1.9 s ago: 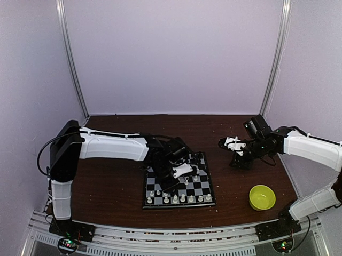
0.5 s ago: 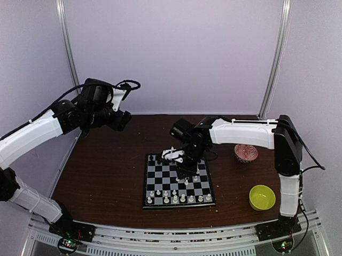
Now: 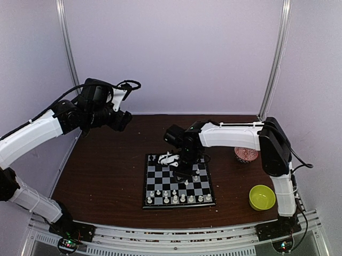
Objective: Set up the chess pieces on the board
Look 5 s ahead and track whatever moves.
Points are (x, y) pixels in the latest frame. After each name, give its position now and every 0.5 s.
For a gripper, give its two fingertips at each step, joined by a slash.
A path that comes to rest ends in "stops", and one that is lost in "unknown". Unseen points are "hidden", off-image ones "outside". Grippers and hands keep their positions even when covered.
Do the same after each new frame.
white pawn: (177, 179) (177, 179) (182, 189) (181, 192) stops
left gripper: (126, 127)/(131, 117) (127, 127)/(133, 117) (128, 129)/(134, 118) (128, 129)/(135, 119) (129, 129)/(135, 120) (129, 129)/(136, 120) (130, 130)/(136, 121) (130, 131)/(137, 122) stops
right gripper: (179, 181)/(175, 178) (179, 180)/(176, 178) (183, 190)/(179, 188) (183, 193)/(179, 190) (184, 191)/(179, 188) (188, 181)/(183, 178) (187, 180)/(182, 177) (187, 182)/(183, 178) (188, 183)/(183, 180) (188, 183)/(184, 180) (190, 187)/(186, 185)

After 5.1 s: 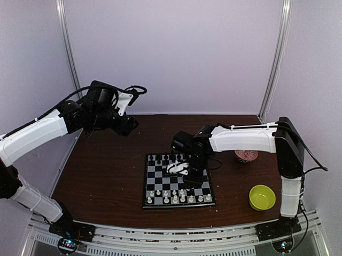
white knight: hidden hidden hidden hidden hidden (186, 178) (186, 177) (188, 174) (192, 166) (189, 161) (188, 160)
left gripper: (132, 132)/(138, 124) (132, 132)/(138, 124) (132, 132)/(139, 124) (133, 133)/(139, 125) (134, 133)/(140, 125) (134, 133)/(140, 126) (134, 134)/(141, 127) (138, 133)/(143, 126) (148, 130)/(151, 125) (172, 147)/(174, 140) (186, 156)/(188, 149)
right gripper: (190, 188)/(186, 186) (191, 191)/(187, 188) (193, 193)/(188, 190) (190, 185)/(185, 182) (185, 183)/(180, 179) (187, 180)/(182, 176) (187, 179)/(183, 176) (189, 176)/(186, 173) (196, 169)/(192, 165) (193, 165)/(191, 161) (193, 164)/(190, 160)

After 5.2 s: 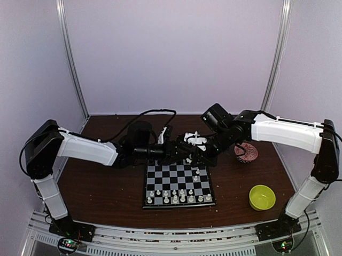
white knight: (189, 160) (189, 161) (185, 156) (172, 142) hidden hidden hidden hidden (159, 201) stops
left gripper: (189, 158)/(191, 151) (190, 161)/(191, 157) (185, 157)/(186, 153) (169, 148)/(171, 145) (162, 174)/(164, 171) (155, 200)/(158, 197) (157, 202)/(160, 199) (157, 202)/(160, 199) (156, 202)/(161, 199) (156, 180)/(163, 175) (147, 142)/(155, 134)
right gripper: (193, 164)/(190, 160) (194, 165)/(191, 160) (197, 165)/(193, 159) (203, 162)/(198, 159) (203, 164)/(199, 160) (204, 165)/(199, 161) (204, 166)/(199, 163) (204, 167)/(199, 164) (204, 167)/(199, 164) (207, 158)/(202, 155) (209, 155)/(204, 152)

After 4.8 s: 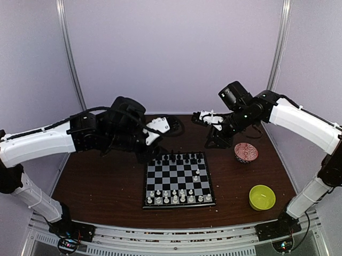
white pawn: (196, 178) (196, 178) (196, 178) (196, 178) (196, 178) (196, 178) (197, 180) (198, 183) (198, 186) (198, 189) (199, 190)
left gripper: (156, 159)/(166, 153) (137, 122)/(143, 113) (132, 119)/(137, 109) (133, 119)/(138, 110) (133, 120)/(139, 111) (134, 120)/(140, 111) (134, 121)/(140, 112) (135, 122)/(141, 113) stops
right gripper: (211, 148)/(205, 146) (207, 163)/(202, 159) (197, 179)/(192, 175) (197, 179)/(192, 176) (197, 179)/(192, 176) (197, 179)/(193, 176) (198, 181)/(195, 178) (199, 185)/(196, 182) (200, 187)/(196, 185) (200, 189)/(196, 187) (201, 190)/(196, 187)

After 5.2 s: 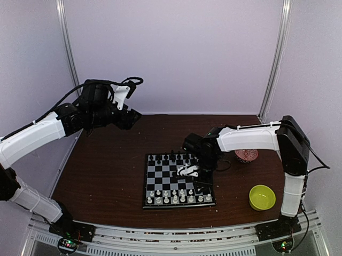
white pawn: hidden hidden (198, 172) (198, 172) (200, 176) (203, 184) (206, 190) stops
left gripper: (135, 124)/(142, 115) (135, 124)/(142, 115) (135, 124)/(142, 115) (135, 124)/(142, 116) (135, 125)/(142, 116) (136, 125)/(143, 117) (136, 125)/(143, 117) (136, 126)/(143, 118) (137, 126)/(143, 118) (127, 124)/(134, 114) (115, 120)/(121, 107)
right gripper: (201, 190)/(196, 187) (201, 179)/(195, 176) (201, 170)/(196, 167) (200, 171)/(196, 168) (202, 176)/(198, 174) (206, 184)/(202, 182) (208, 189)/(204, 187) (208, 190)/(204, 188) (208, 191)/(204, 189) (224, 169)/(219, 164) (245, 138)/(239, 130)

